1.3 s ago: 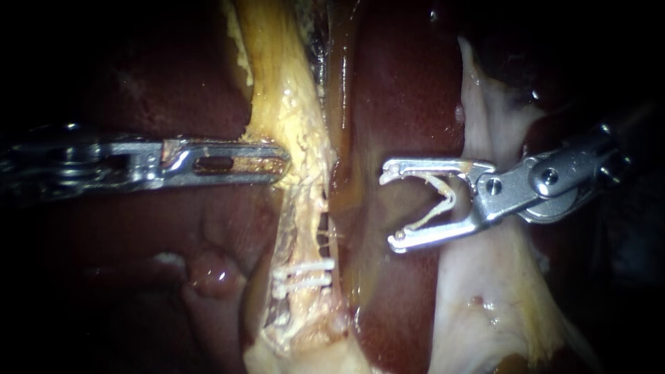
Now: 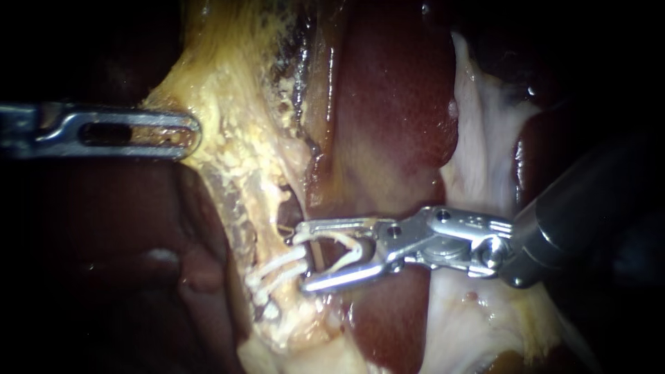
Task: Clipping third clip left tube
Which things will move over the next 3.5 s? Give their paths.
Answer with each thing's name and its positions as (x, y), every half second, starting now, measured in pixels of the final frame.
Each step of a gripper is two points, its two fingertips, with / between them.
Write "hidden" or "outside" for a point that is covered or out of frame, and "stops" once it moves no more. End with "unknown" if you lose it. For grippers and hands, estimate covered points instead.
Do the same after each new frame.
white surgical clip: (332, 250) (308, 237) (296, 254) (291, 267) (262, 269) (235, 265) (242, 242) (249, 219)
right gripper: (297, 229)/(303, 287) (281, 215)/(274, 274) (269, 229)/(267, 291) (264, 244)/(265, 304) (229, 250)/(238, 303) (195, 250)/(213, 295) (205, 235)/(215, 263) (215, 221)/(218, 231)

